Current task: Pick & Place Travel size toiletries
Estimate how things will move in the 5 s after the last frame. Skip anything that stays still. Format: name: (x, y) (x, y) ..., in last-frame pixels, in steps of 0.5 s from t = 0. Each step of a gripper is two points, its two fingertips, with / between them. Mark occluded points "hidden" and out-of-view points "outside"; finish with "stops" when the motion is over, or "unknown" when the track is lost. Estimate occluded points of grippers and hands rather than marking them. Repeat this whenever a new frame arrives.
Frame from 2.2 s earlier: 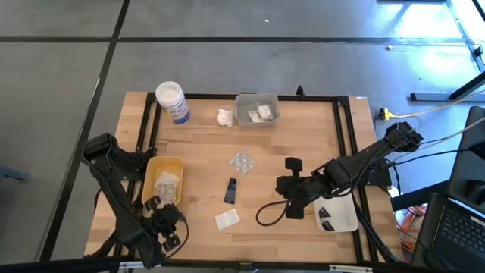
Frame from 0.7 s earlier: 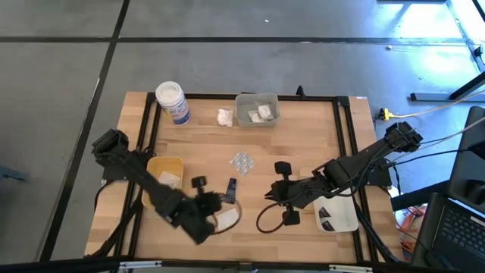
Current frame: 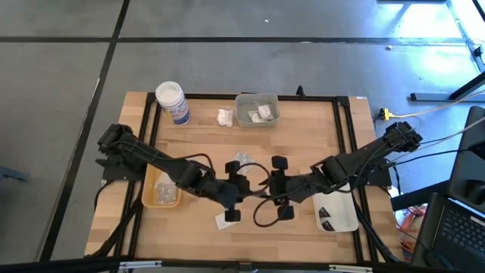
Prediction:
small dark purple sachet: (258, 193) (261, 191) (261, 190) (261, 190) (261, 190) (262, 190) (270, 193) (283, 199) (301, 194) (314, 190) (318, 183)
robot's left gripper: (252, 192)/(252, 192) (257, 191)/(257, 191) (256, 191)/(256, 191) (256, 191)/(256, 191) (256, 191)/(256, 191) (256, 191)/(256, 191) (256, 190)/(256, 195) (241, 183)/(241, 195) (232, 183)/(232, 194) (222, 179)/(222, 189) (222, 181)/(221, 191)
robot's right gripper: (260, 195)/(259, 184) (259, 192)/(258, 184) (258, 190)/(257, 188) (256, 191)/(256, 185) (257, 191)/(257, 185) (258, 191)/(258, 190) (261, 193)/(261, 193) (290, 198)/(290, 198) (311, 195)/(311, 195) (319, 188)/(319, 188) (323, 177)/(323, 177)

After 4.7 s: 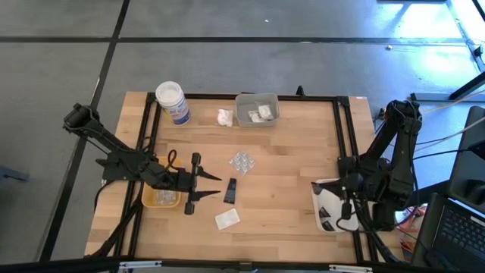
small dark purple sachet: (317, 188) (319, 179) (317, 180) (315, 186) (320, 193) (320, 194) (318, 198) (308, 203) (298, 204) (289, 200) (284, 197)
robot's left gripper: (222, 181)/(221, 191) (222, 180)/(221, 191) (222, 180)/(221, 191) (222, 179)/(221, 190) (222, 179)/(221, 190) (223, 183)/(221, 194) (254, 180)/(253, 189) (274, 193)/(272, 202) (283, 193)/(280, 206) (288, 193)/(285, 207) (288, 193)/(285, 207)
robot's right gripper: (321, 185)/(321, 185) (322, 173)/(322, 173) (317, 177)/(317, 177) (315, 182)/(315, 182) (320, 190)/(320, 190) (323, 192)/(323, 192) (322, 195)/(322, 195) (314, 208)/(314, 208) (303, 207)/(303, 207) (294, 203)/(294, 203) (287, 200)/(287, 200)

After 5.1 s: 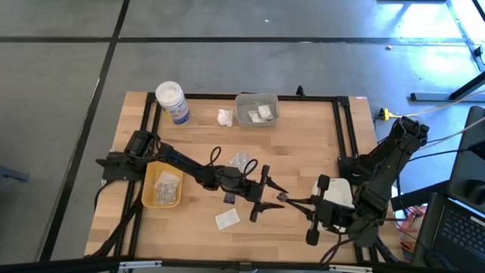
small dark purple sachet: (283, 197) (282, 198) (283, 199) (284, 200) (277, 208) (273, 207) (273, 204) (275, 203) stops
robot's left gripper: (288, 193)/(285, 207) (288, 195)/(285, 205) (288, 195)/(285, 204) (286, 197)/(284, 206) (271, 208)/(269, 215) (268, 208)/(266, 216) (268, 202)/(266, 210) stops
robot's right gripper: (287, 200)/(287, 200) (287, 201)/(287, 201) (287, 202)/(287, 201) (292, 212)/(293, 200) (293, 204)/(294, 190) (285, 210)/(286, 199) (280, 209)/(281, 199) (279, 209)/(280, 198) (278, 206)/(278, 202) stops

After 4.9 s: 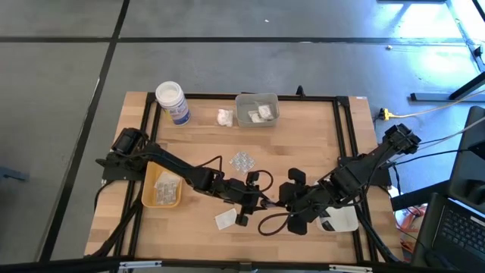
small dark purple sachet: (274, 204) (293, 205) (313, 207) (329, 207) (329, 204) (315, 187) (306, 174) hidden hidden hidden hidden
robot's right gripper: (277, 205)/(277, 205) (286, 207)/(286, 207) (313, 205)/(313, 205) (337, 204)/(337, 204) (335, 202)/(335, 202) (321, 185)/(321, 185) (314, 172)/(314, 172) (312, 167)/(312, 167) (322, 181)/(322, 181) (325, 185)/(325, 185) (327, 191)/(327, 191)

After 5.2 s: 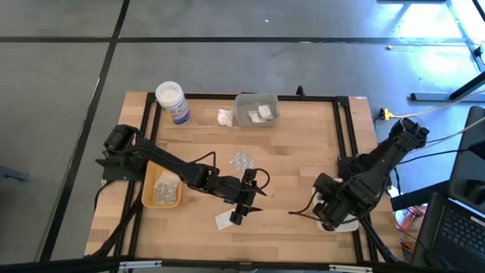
robot's left gripper: (267, 196)/(263, 209) (266, 197)/(262, 210) (266, 197)/(262, 210) (266, 197)/(262, 210) (266, 197)/(262, 210) (266, 197)/(262, 210) (266, 197)/(262, 210) (266, 197)/(262, 210) (266, 197)/(262, 210) (265, 196)/(261, 209) (254, 191)/(251, 203)
robot's right gripper: (325, 194)/(325, 194) (323, 199)/(323, 199) (325, 202)/(325, 202) (324, 203)/(324, 203) (325, 202)/(325, 202) (325, 199)/(325, 199) (328, 201)/(328, 201) (329, 203)/(329, 203) (327, 205)/(329, 203) (326, 200)/(328, 197) (315, 185)/(317, 183)

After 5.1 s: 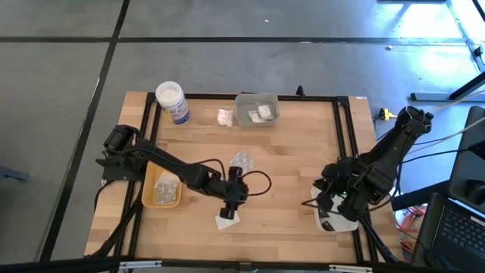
robot's left gripper: (247, 190)/(245, 202) (231, 204)/(229, 216) (232, 205)/(230, 217) (235, 203)/(231, 213) (234, 205)/(230, 215) (234, 206)/(230, 215) (239, 204)/(235, 213) (236, 208)/(233, 217) (233, 209)/(229, 218) (233, 209)/(230, 216) (232, 210)/(230, 214)
robot's right gripper: (313, 184)/(315, 182) (297, 179)/(299, 174) (291, 176)/(293, 170) stops

